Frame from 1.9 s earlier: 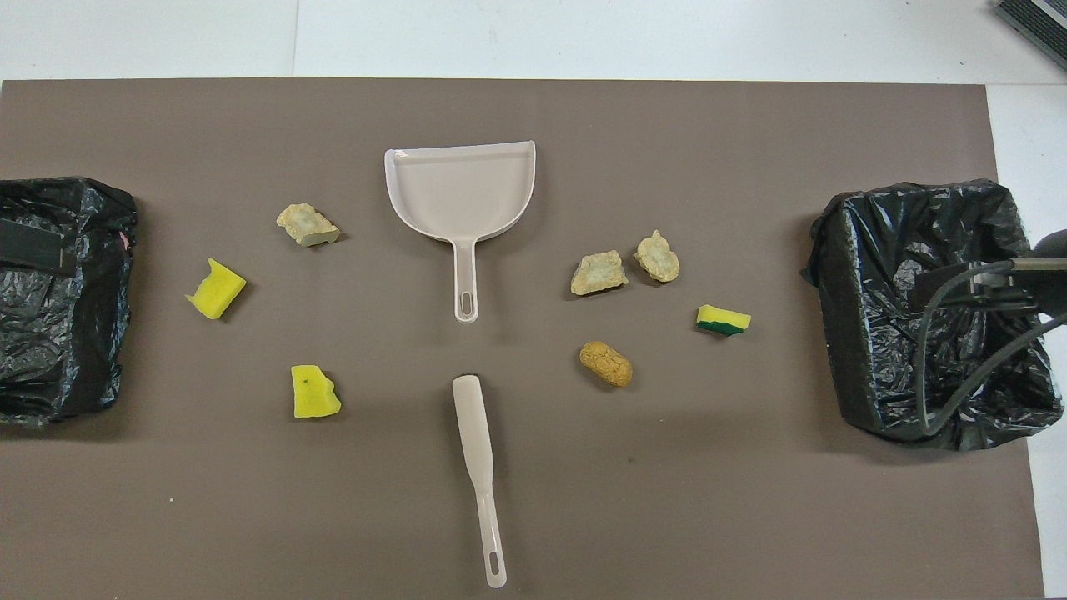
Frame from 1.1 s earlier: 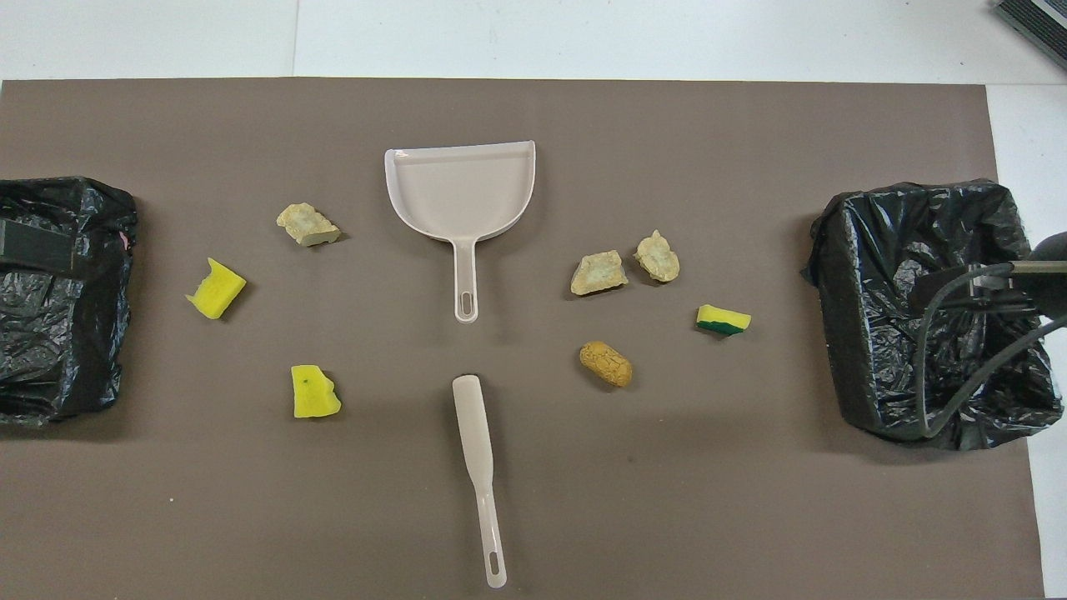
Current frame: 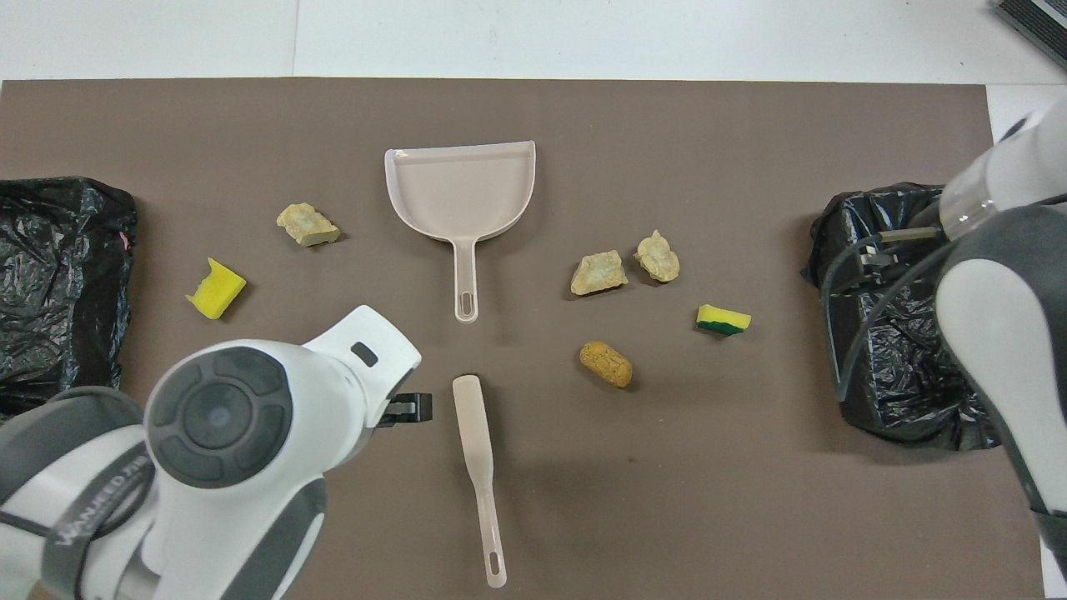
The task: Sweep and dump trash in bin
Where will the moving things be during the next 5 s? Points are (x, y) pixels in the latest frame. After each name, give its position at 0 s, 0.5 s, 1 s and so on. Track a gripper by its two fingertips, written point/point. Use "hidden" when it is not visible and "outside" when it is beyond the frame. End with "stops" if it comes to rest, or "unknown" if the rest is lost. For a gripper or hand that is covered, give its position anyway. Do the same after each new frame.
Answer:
beige hand brush: (480, 473) (480, 473) (480, 473) (480, 473) (482, 472) (414, 438) (311, 375) (225, 298) (180, 270) stops
robot's left gripper: (406, 406)/(325, 410) (486, 473)/(416, 477) (510, 508)/(445, 510) (510, 516)/(457, 519) (492, 514)/(474, 515) (428, 485)/(410, 488) (328, 416)/(309, 421) (234, 340)/(214, 341) (168, 312)/(149, 309) stops
robot's right gripper: (909, 289)/(827, 295) (765, 261)/(695, 278) (710, 268)/(645, 289) (711, 270)/(646, 290) (711, 270)/(646, 290) (687, 253)/(622, 273) (616, 256)/(549, 267) (525, 292)/(462, 295) (498, 284)/(450, 290) (497, 278)/(449, 284) (484, 274)/(460, 277)

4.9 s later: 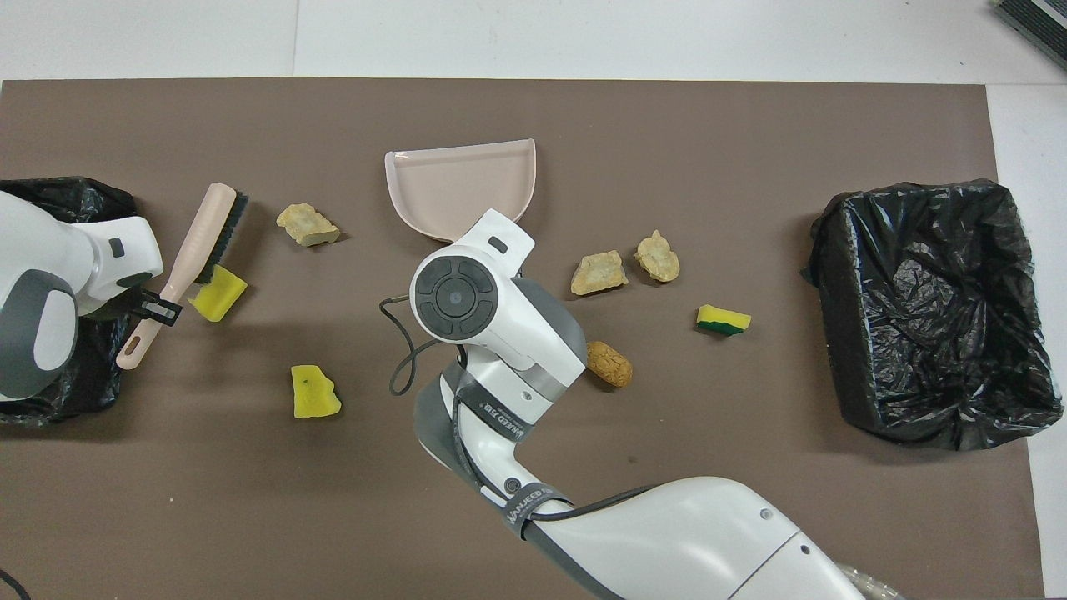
beige dustpan: (462, 205) (470, 187) (509, 204) (529, 232) (524, 253) (519, 266) (520, 274) stops
beige hand brush: (187, 270) (190, 273) (218, 300) (253, 328) (263, 309) (242, 251) (225, 205) (229, 207) (242, 256) (242, 294) (217, 299)
yellow sponge piece with pointed corners: (217, 292) (220, 295) (242, 323) (276, 350) (294, 358) stops
pale bread chunk: (307, 225) (307, 225) (307, 225) (307, 225) (307, 225) (307, 225) (307, 225) (310, 232) (324, 268) (334, 301) (333, 297)
robot's left gripper: (169, 314)/(152, 307) (172, 316)/(156, 309) (186, 336)/(171, 329) (228, 379)/(213, 369) (247, 356)/(230, 347) (226, 293)/(209, 285) (178, 232)/(165, 218) (199, 226)/(190, 211) (196, 279)/(193, 263) (188, 321)/(184, 304) (168, 314)/(162, 298)
robot's right gripper: (485, 277)/(458, 280) (495, 260)/(474, 263) (566, 255)/(547, 267) (608, 270)/(595, 288) (610, 266)/(603, 286) stops

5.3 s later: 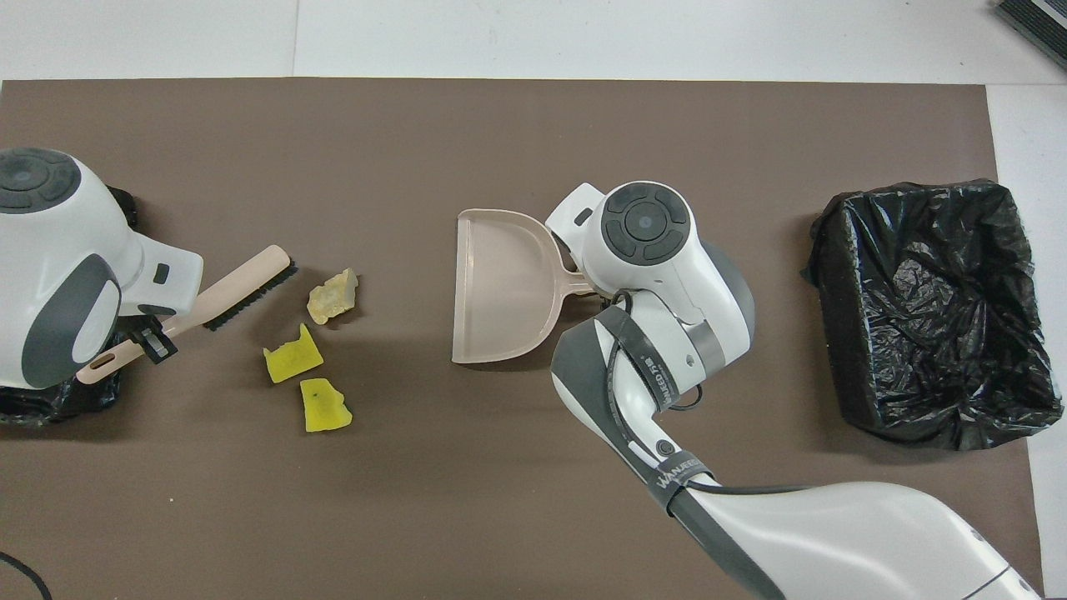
beige dustpan: (518, 285) (502, 318) (497, 325) (495, 328) (495, 328) (495, 328) (495, 328) (496, 326) stops
beige hand brush: (193, 310) (200, 380) (238, 464) (277, 458) (327, 423) (395, 406) (428, 380) (346, 325) (290, 294) (329, 317) (400, 342)
yellow sponge piece with pointed corners: (293, 355) (293, 355) (293, 355) (298, 350) (319, 323) (352, 299) (367, 307) (367, 307) (373, 312) (390, 326) (434, 355)
squarish yellow sponge piece: (323, 405) (323, 405) (323, 405) (328, 397) (353, 375) (424, 357) (485, 355) (481, 353) (480, 350) (479, 349) (488, 352)
pale bread chunk: (333, 297) (333, 297) (333, 297) (333, 296) (339, 281) (347, 263) (348, 267) (348, 267) (360, 269) (389, 275) (477, 302)
robot's left gripper: (156, 345)/(145, 331) (189, 419)/(169, 415) (253, 500)/(232, 507) (314, 494)/(297, 506) (346, 450)/(329, 459) (406, 446)/(389, 449) (468, 425)/(450, 426) (360, 371)/(341, 372) (249, 322)/(231, 320) (305, 356)/(289, 349) (399, 391)/(383, 385)
robot's right gripper: (607, 269)/(607, 290) (589, 287)/(592, 308) (584, 293)/(588, 313) stops

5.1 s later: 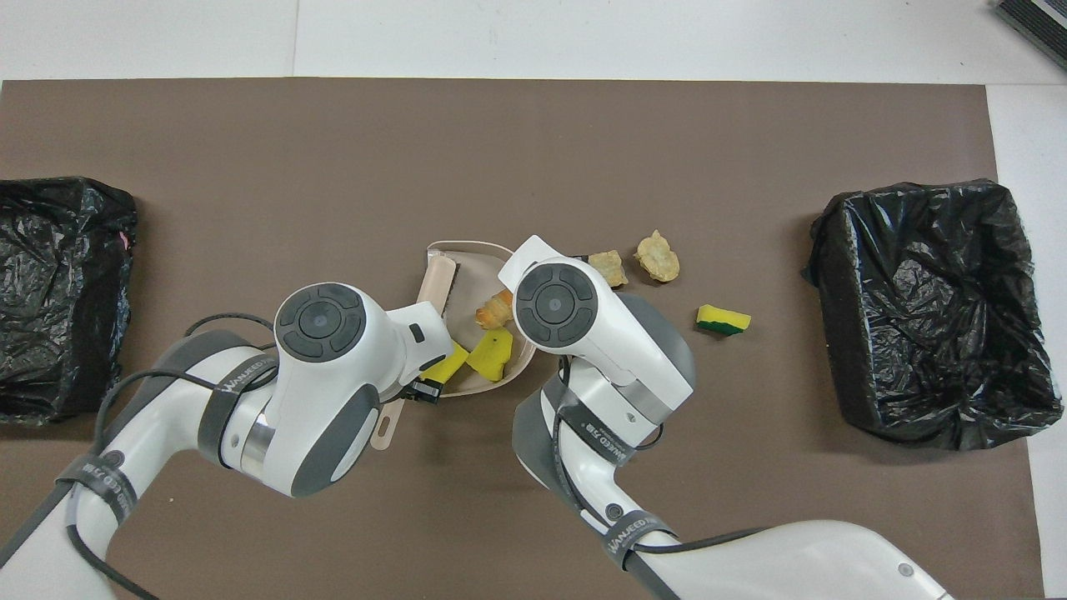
beige dustpan: (495, 318) (506, 304) (550, 277) (632, 264) (773, 253) (916, 259) (1000, 279) (1020, 280) (1022, 283) (1045, 268) (978, 242)
beige hand brush: (415, 347) (415, 326) (403, 322) (415, 403) (458, 470) (478, 499) stops
yellow sponge piece with pointed corners: (443, 362) (456, 343) (494, 317) (573, 304) (715, 292) (859, 294) (943, 311) (932, 307) (897, 294) (909, 288) (909, 288)
squarish yellow sponge piece: (490, 353) (504, 339) (546, 313) (626, 303) (770, 292) (915, 297) (1006, 312) (1001, 305) (946, 286) (944, 280) hidden
pale bread chunk: (497, 308) (509, 293) (558, 266) (639, 253) (780, 241) (925, 246) (1010, 262) (996, 259) (882, 239) (877, 240) hidden
robot's left gripper: (410, 388)/(394, 383) (416, 370)/(399, 368) (410, 359)/(391, 361) (430, 456)/(410, 460) (477, 520)/(459, 522) (490, 547)/(473, 548) (512, 512)/(455, 519) (445, 394)/(372, 399) (326, 331)/(238, 332) (308, 327)/(218, 327) (189, 309)/(87, 309)
robot's right gripper: (585, 296)/(586, 317) (599, 285)/(600, 305) (637, 264)/(637, 285) (732, 246)/(732, 269) (886, 226)/(888, 250) (1059, 238)/(1061, 262) outside outside outside outside outside

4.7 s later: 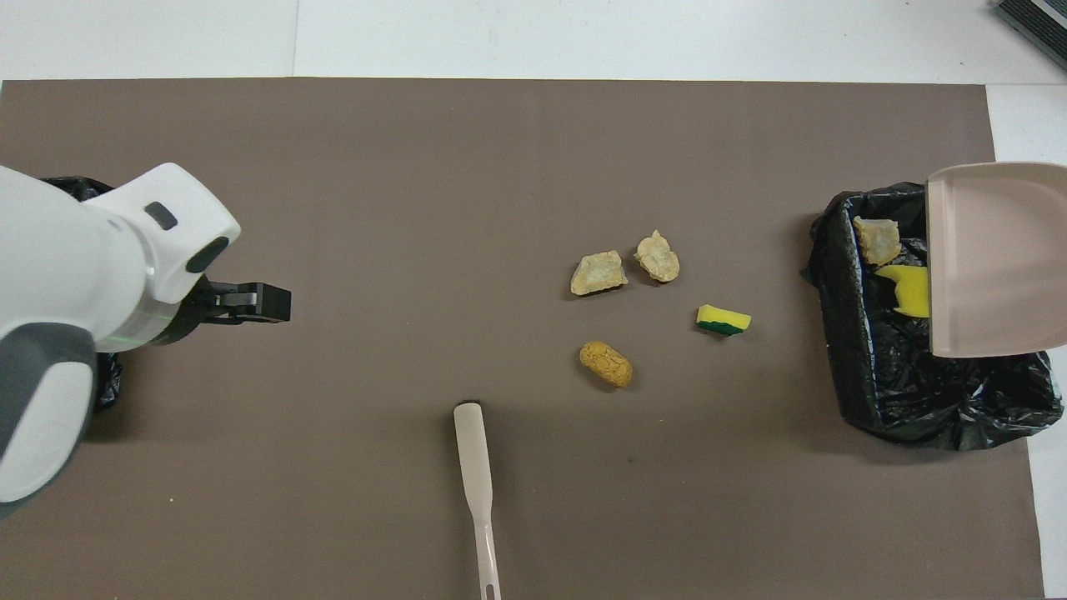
beige dustpan: (1024, 260) (935, 226) (824, 188) (726, 165) (595, 184) (485, 206) (470, 214) (457, 222) stops
robot's left gripper: (273, 311)/(181, 313) (141, 308)/(38, 306) (111, 288)/(11, 284) (108, 285)/(9, 282) (111, 289)/(14, 286) (129, 291)/(32, 286) (102, 287)/(4, 286) (99, 291)/(0, 289) (96, 296)/outside (137, 273)/(41, 268) (300, 228)/(218, 223)
robot's right gripper: outside outside (951, 220)/(938, 245) (812, 241)/(792, 258) (654, 276)/(633, 285) (506, 309)/(485, 312) (480, 310)/(460, 312) (494, 294)/(441, 298) (570, 243)/(502, 244) (708, 190)/(637, 206) (839, 175)/(763, 194)

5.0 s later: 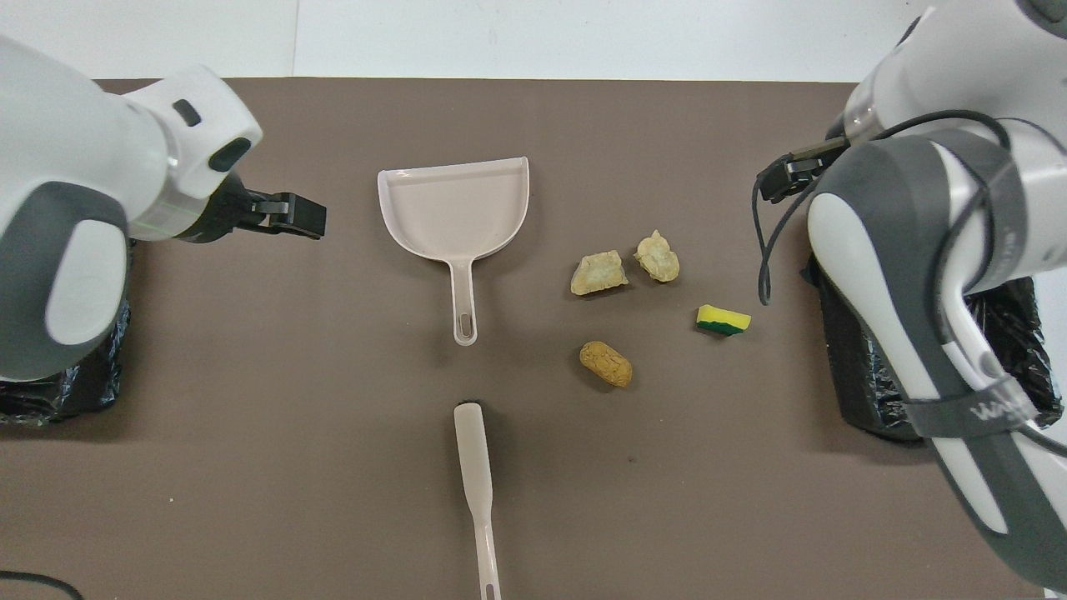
beige dustpan: (457, 222) (457, 222) (457, 222) (457, 222) (473, 222) (464, 210) (430, 218) (410, 235) (414, 267) (416, 280) (417, 282)
robot's left gripper: (309, 227)/(228, 222) (386, 231)/(311, 226) (473, 267)/(408, 261) (486, 292)/(430, 285) (469, 292)/(447, 289) (442, 281)/(423, 274) (362, 265)/(348, 249) (327, 268)/(320, 248) (326, 293)/(322, 272) (331, 304)/(327, 283) (331, 305)/(328, 284)
robot's right gripper: (848, 174)/(771, 192) (960, 194)/(871, 205) (1015, 217)/(925, 218) (1017, 256)/(925, 258) (1012, 281)/(920, 284) (1013, 285)/(921, 287) (980, 296)/(891, 302) (821, 351)/(746, 370) (677, 415)/(605, 434) (589, 481)/(518, 490) (536, 546)/(470, 556)

